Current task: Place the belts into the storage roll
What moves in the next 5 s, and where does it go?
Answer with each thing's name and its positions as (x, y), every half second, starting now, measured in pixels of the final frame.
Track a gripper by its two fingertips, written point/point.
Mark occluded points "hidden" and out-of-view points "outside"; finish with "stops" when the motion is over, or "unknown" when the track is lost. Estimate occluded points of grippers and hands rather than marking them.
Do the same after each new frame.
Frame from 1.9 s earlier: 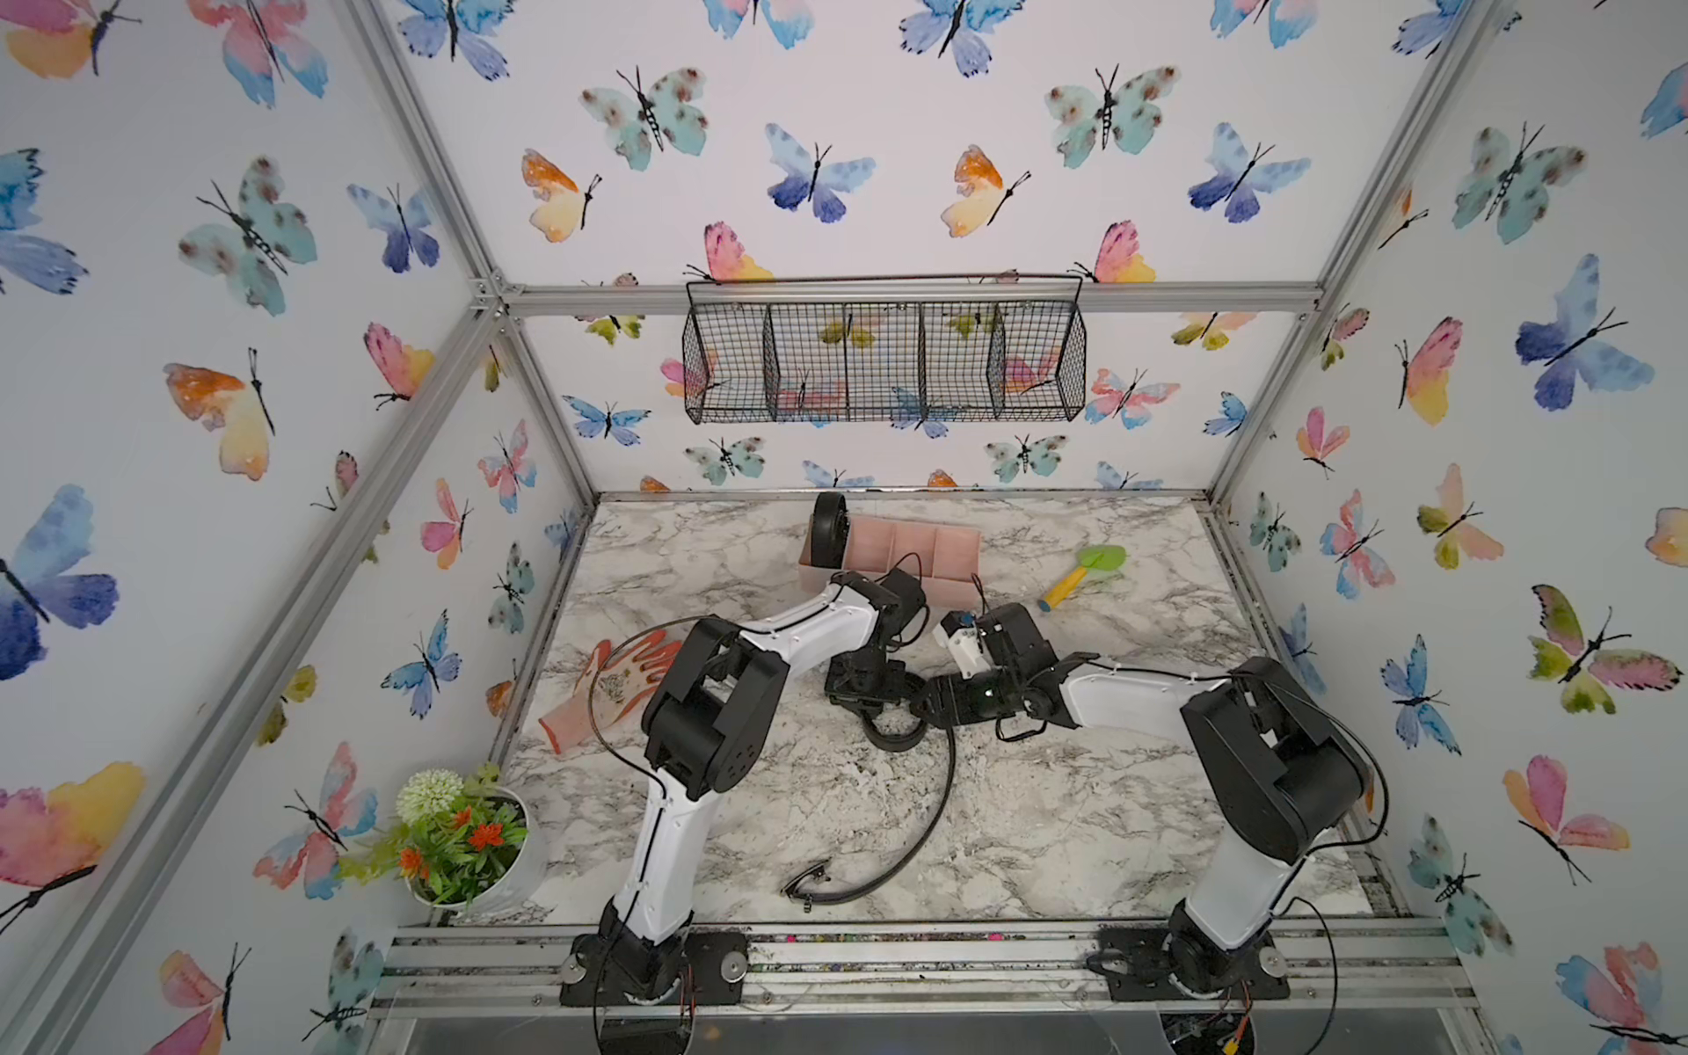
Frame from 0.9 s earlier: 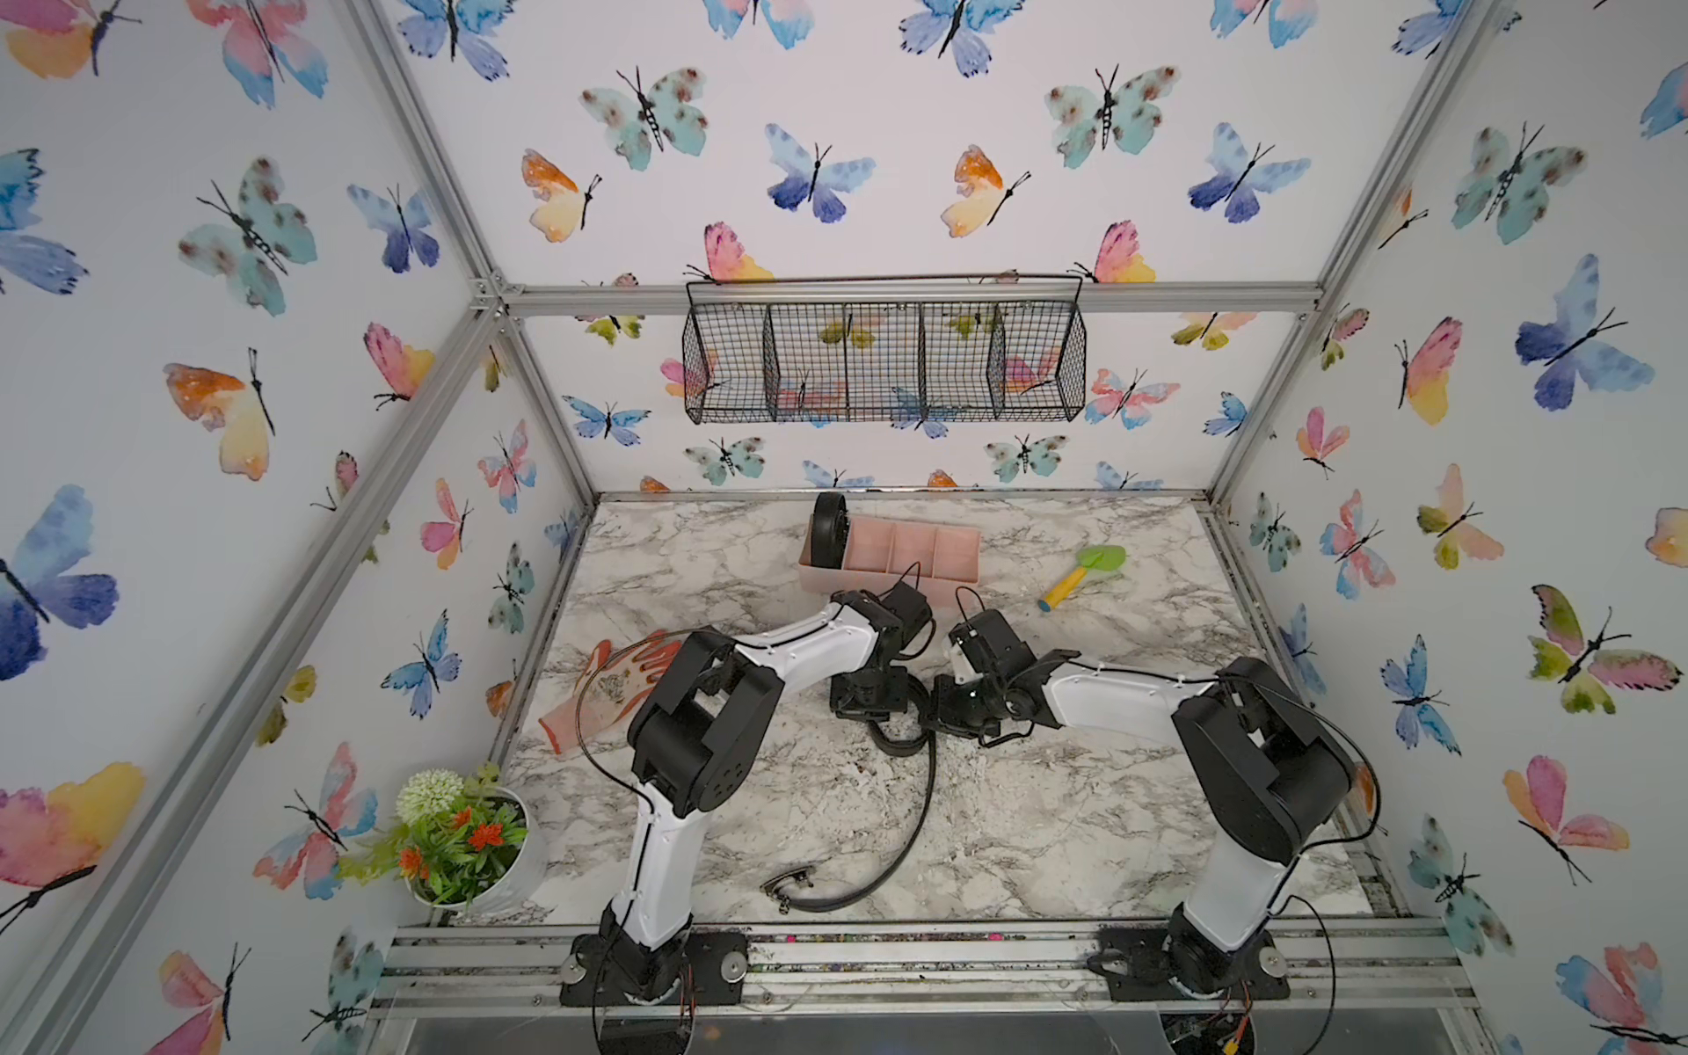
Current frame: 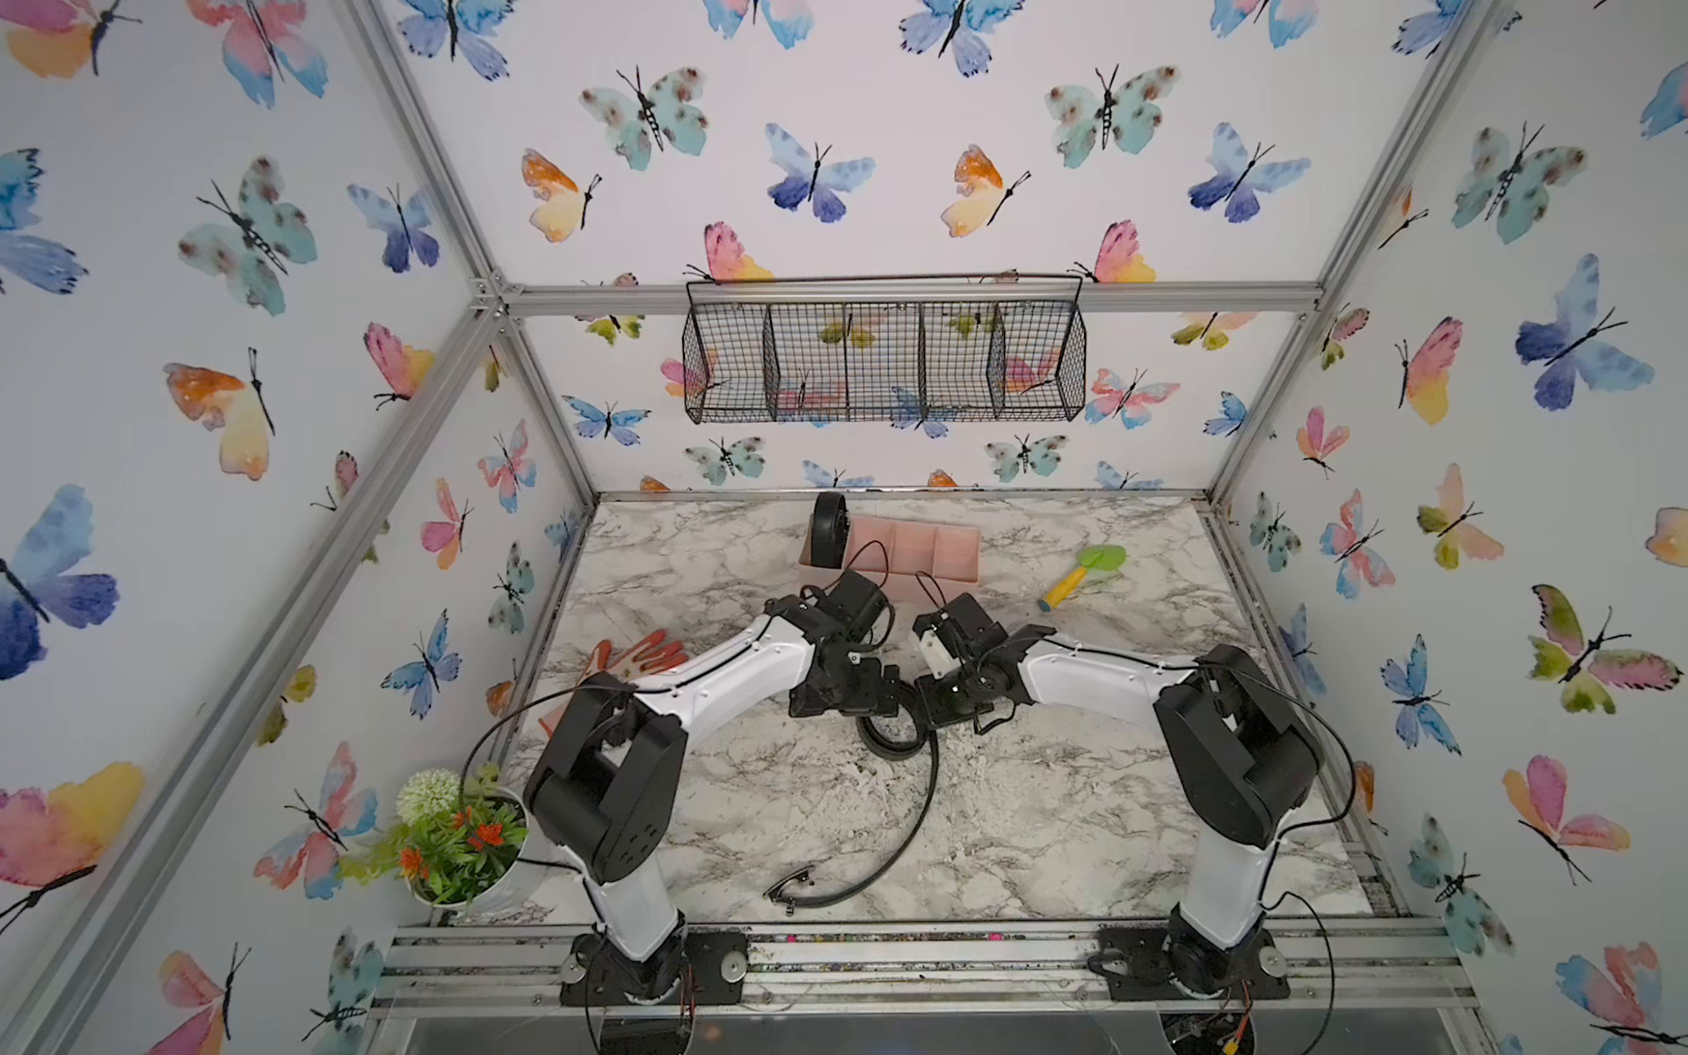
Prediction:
robot's left gripper: (826, 709)/(893, 710) (819, 717)/(882, 730) (844, 715)/(897, 727) (870, 715)/(903, 722) (887, 717)/(897, 719) (885, 718)/(893, 719) (884, 718)/(891, 718) (880, 719)/(887, 719) (882, 725)/(890, 725) (883, 730)/(890, 730) (880, 743)/(887, 742)
robot's right gripper: (913, 709)/(919, 707) (921, 706)/(925, 702) (925, 709)/(928, 702) (926, 716)/(929, 710) (928, 712)/(935, 704) (926, 706)/(949, 697) (919, 715)/(959, 715) (922, 728)/(964, 744) (909, 742)/(947, 761) (910, 744)/(938, 760) (916, 747)/(932, 758)

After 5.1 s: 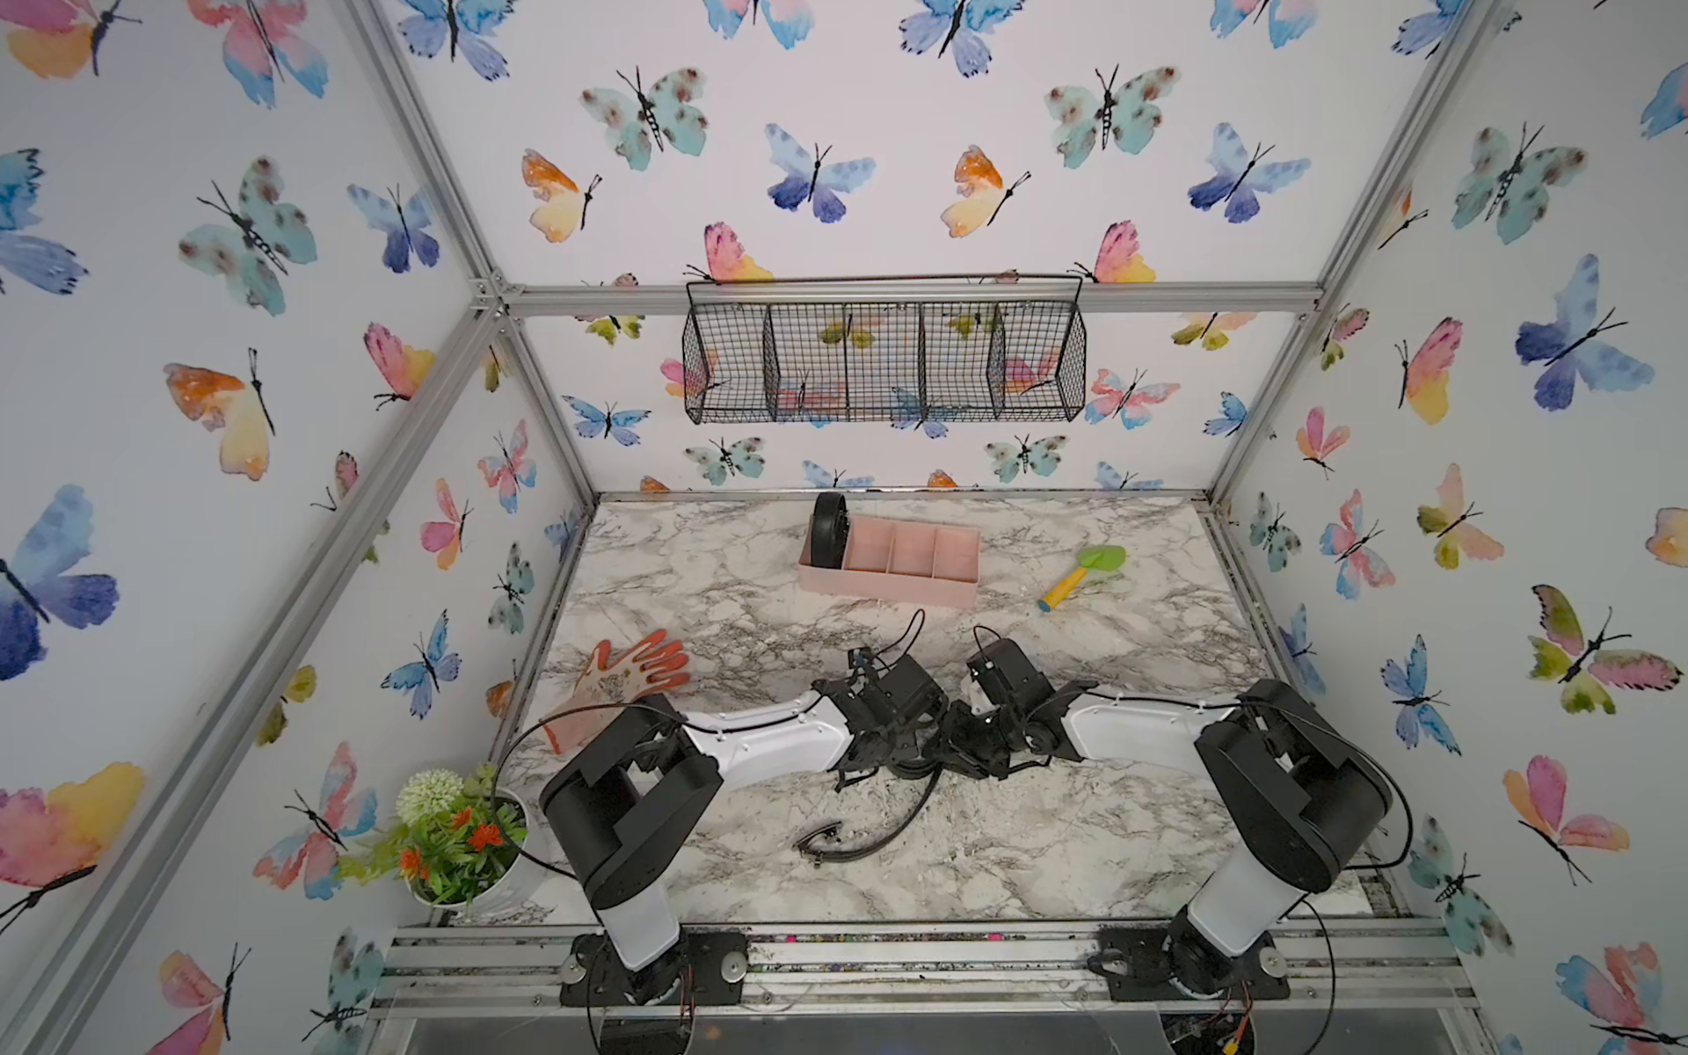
robot's left gripper: (881, 746)/(888, 744) (877, 757)/(896, 755) (838, 725)/(887, 718) (842, 760)/(896, 756) (875, 747)/(910, 747) (870, 750)/(913, 754) (879, 751)/(912, 752) (891, 760)/(909, 762) (890, 757)/(908, 759) (893, 735)/(914, 741) (892, 715)/(914, 723)
robot's right gripper: (918, 749)/(931, 757) (920, 749)/(929, 753) (920, 746)/(929, 747) (920, 743)/(928, 742) (916, 746)/(924, 745) (915, 746)/(922, 744) (914, 748)/(921, 746) (914, 749)/(922, 748) (912, 747)/(919, 745) (902, 728)/(919, 728) (908, 713)/(923, 719)

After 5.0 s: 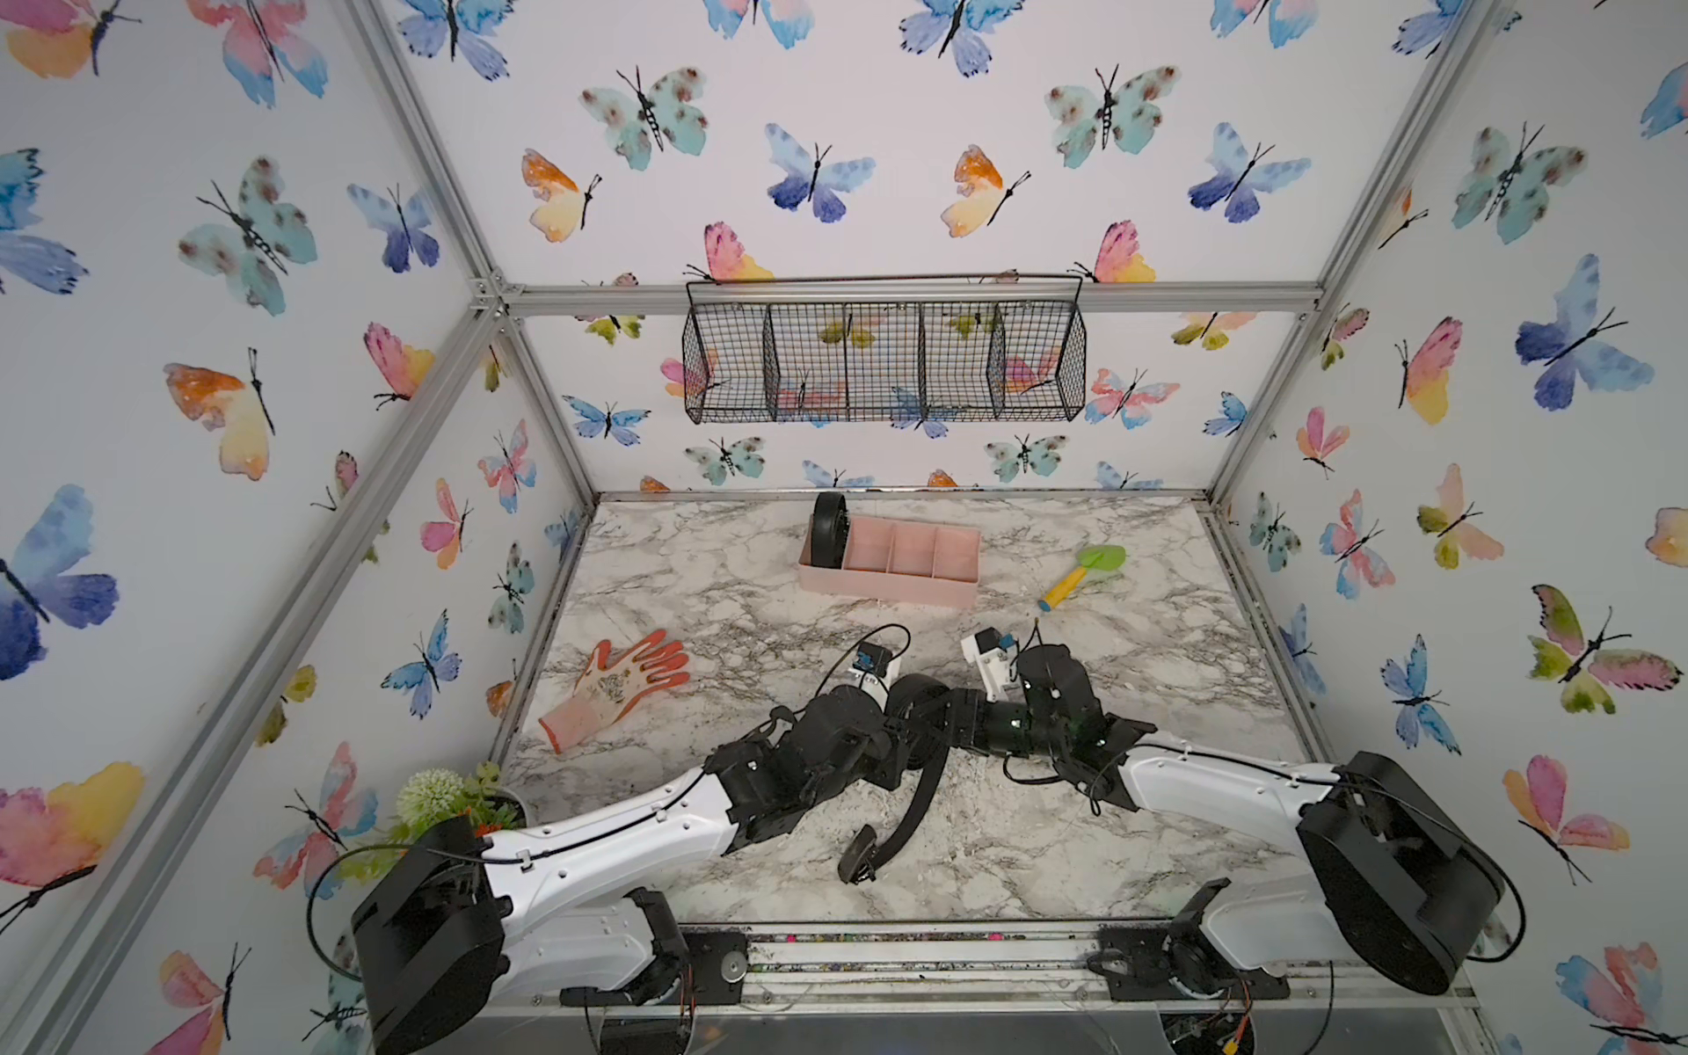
black belt with buckle: (913, 744) (915, 731) (918, 723) (915, 733) (913, 715) (927, 705) (934, 708) (936, 715) stops
robot's left gripper: (892, 715)/(914, 723) (890, 697)/(914, 704) (899, 692)/(923, 699) (882, 694)/(938, 710) (839, 632)/(912, 645) (893, 658)/(956, 684) (898, 664)/(956, 688) (908, 651)/(958, 670) (918, 660)/(958, 675) (926, 664)/(952, 675) (929, 672)/(948, 681)
robot's right gripper: (908, 713)/(923, 719) (911, 708)/(921, 720) (910, 706)/(914, 715) (906, 712)/(910, 716) (919, 686)/(927, 685) (939, 667)/(949, 662) (944, 672)/(953, 666) (945, 680)/(954, 675) stops

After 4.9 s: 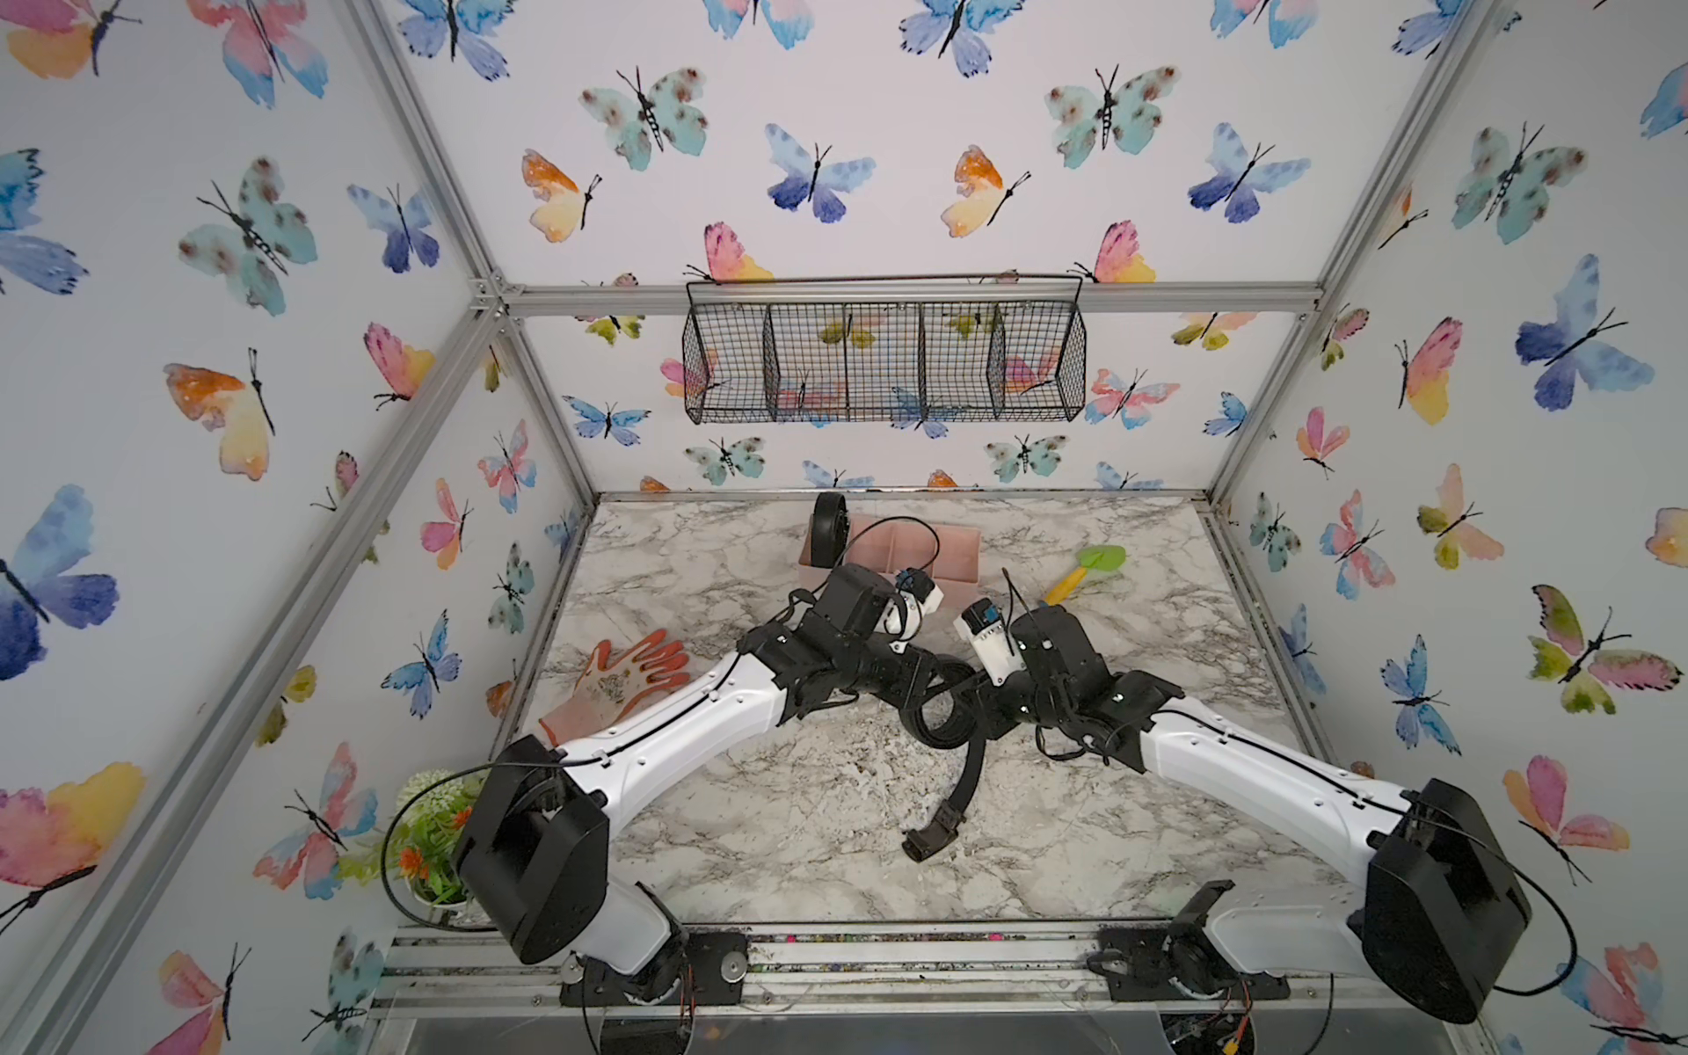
black belt with buckle: (942, 723) (944, 723) (936, 706) (927, 699) (929, 695) (934, 691) (944, 686) (963, 680) (965, 688) (965, 691) (945, 647)
robot's left gripper: (929, 670)/(949, 679) (930, 674)/(949, 683) (912, 658)/(932, 668) (904, 647)/(926, 658) (903, 647)/(927, 659) (888, 638)/(942, 664) (875, 589)/(940, 612) (901, 645)/(957, 673) (919, 656)/(970, 683) (947, 656)/(970, 669) (929, 644)/(950, 657)
robot's right gripper: (948, 690)/(957, 684) (949, 694)/(958, 688) (928, 680)/(948, 670) (921, 671)/(940, 668) (920, 677)/(926, 677) (927, 667)/(934, 666) (951, 655)/(960, 651) (966, 648)/(975, 642) (969, 655)/(979, 649) (971, 657)/(980, 650) (956, 637)/(988, 619)

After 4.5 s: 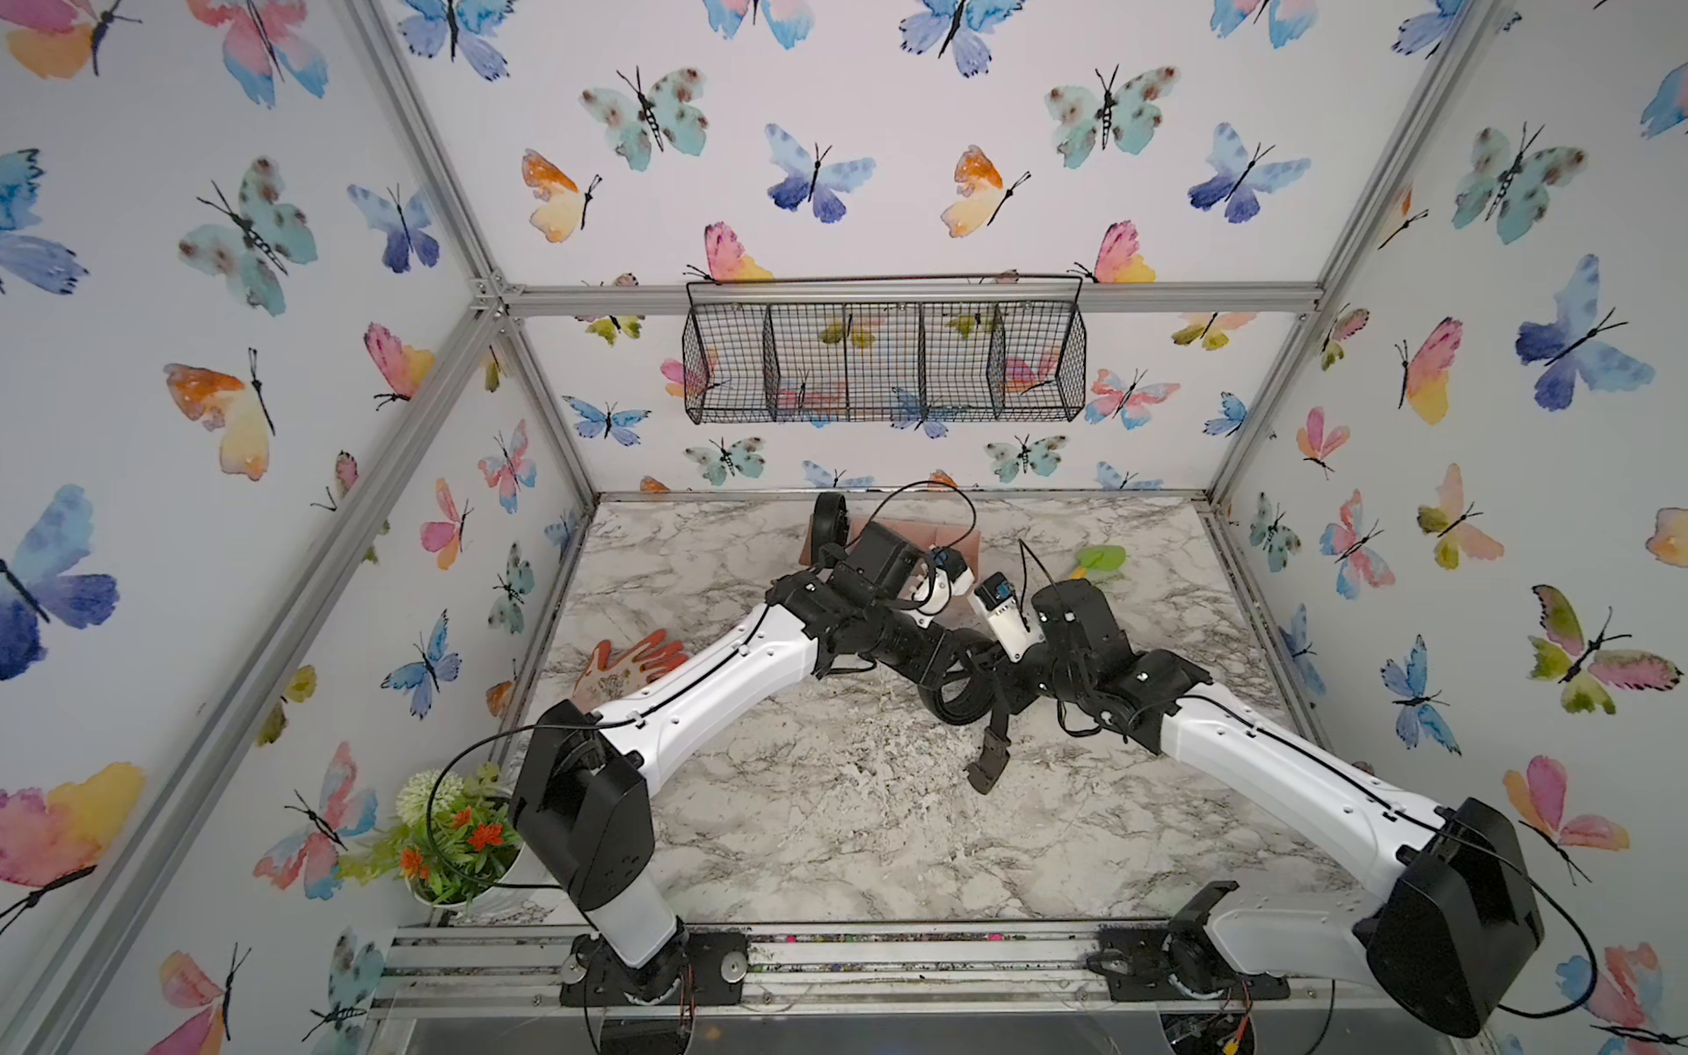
black belt with buckle: (965, 691) (945, 647) (924, 604) (910, 552) (910, 530) stops
robot's left gripper: (947, 656)/(970, 669) (929, 644)/(950, 657) (901, 603)/(923, 614) (881, 514)/(907, 523) (890, 497)/(914, 505) (886, 502)/(909, 509) (881, 526)/(904, 532) stops
robot's right gripper: (971, 657)/(980, 650) (956, 637)/(988, 619) (991, 604)/(1053, 585) (995, 622)/(1057, 605) (1006, 618)/(1069, 602) (1009, 628)/(1073, 611) (1008, 631)/(1071, 614) (1006, 642)/(1068, 625) (1004, 645)/(1065, 628) stops

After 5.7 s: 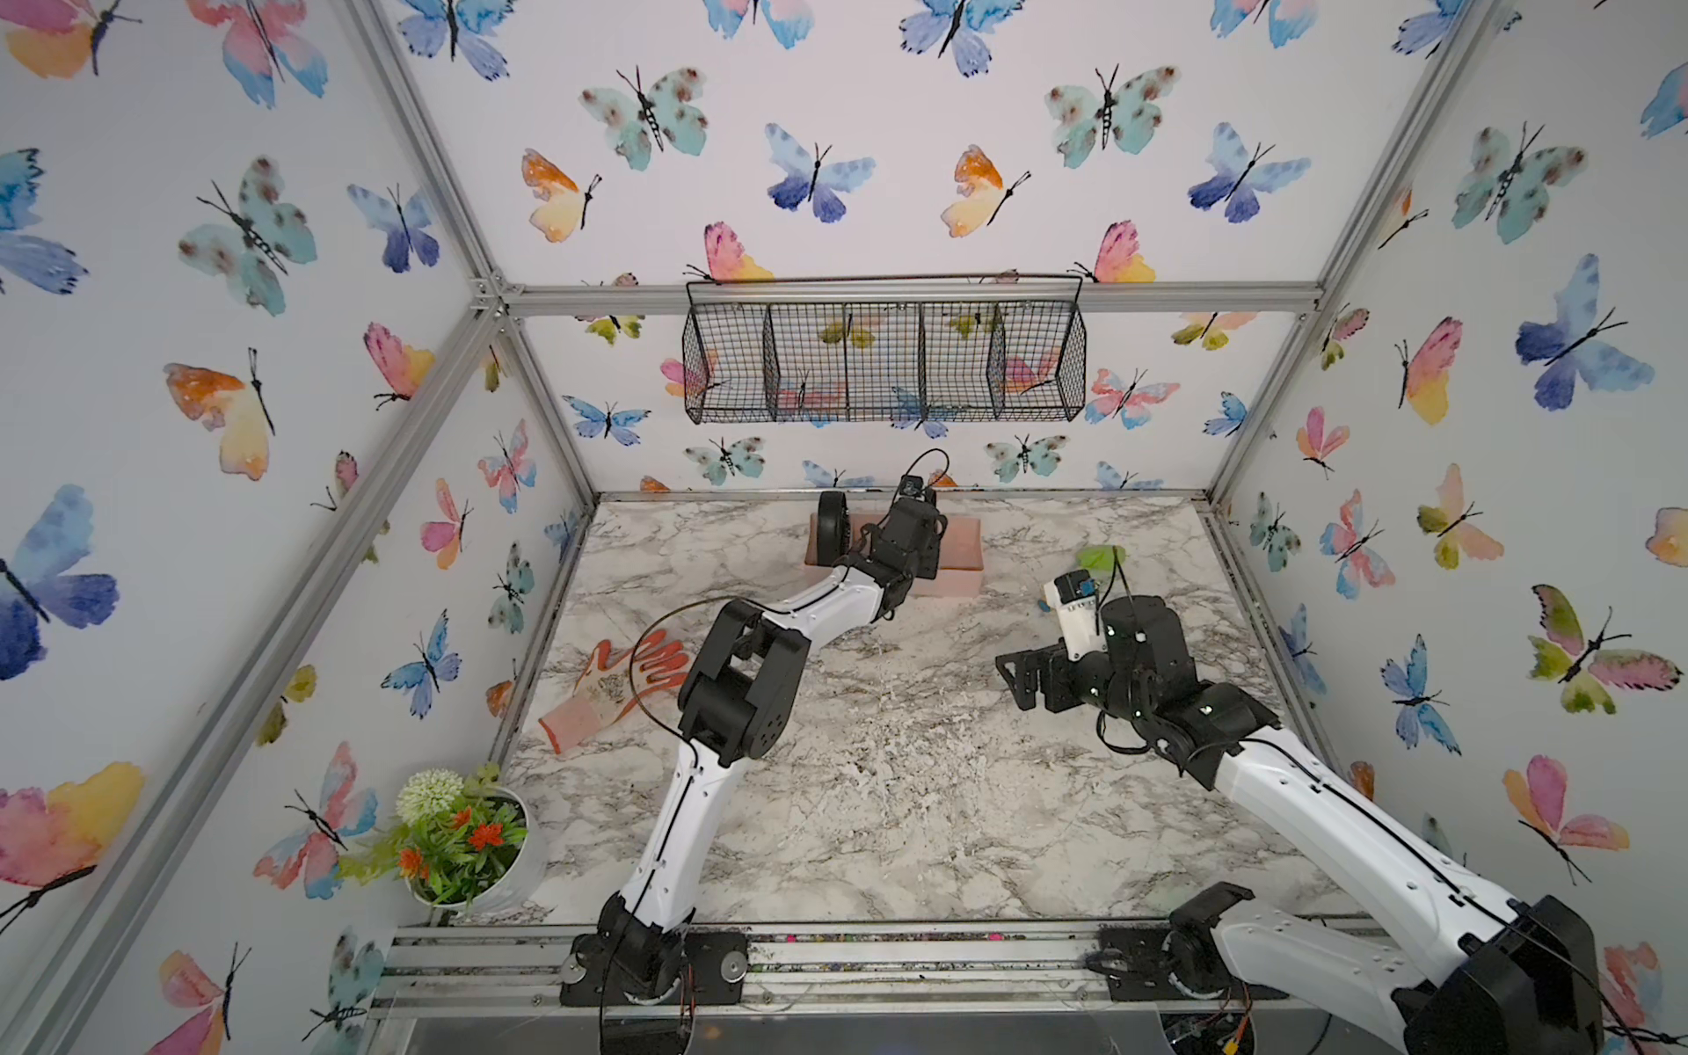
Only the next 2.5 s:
robot's left gripper: (901, 536)/(920, 539) (888, 543)/(923, 548) (828, 509)/(898, 511) (608, 660)/(678, 638) (644, 667)/(711, 660) (644, 653)/(712, 648)
robot's right gripper: (998, 658)/(1056, 641) (995, 654)/(1053, 638) (1018, 647)/(1081, 634) (1142, 630)/(1216, 647) (1122, 656)/(1188, 665) (1101, 630)/(1165, 629)

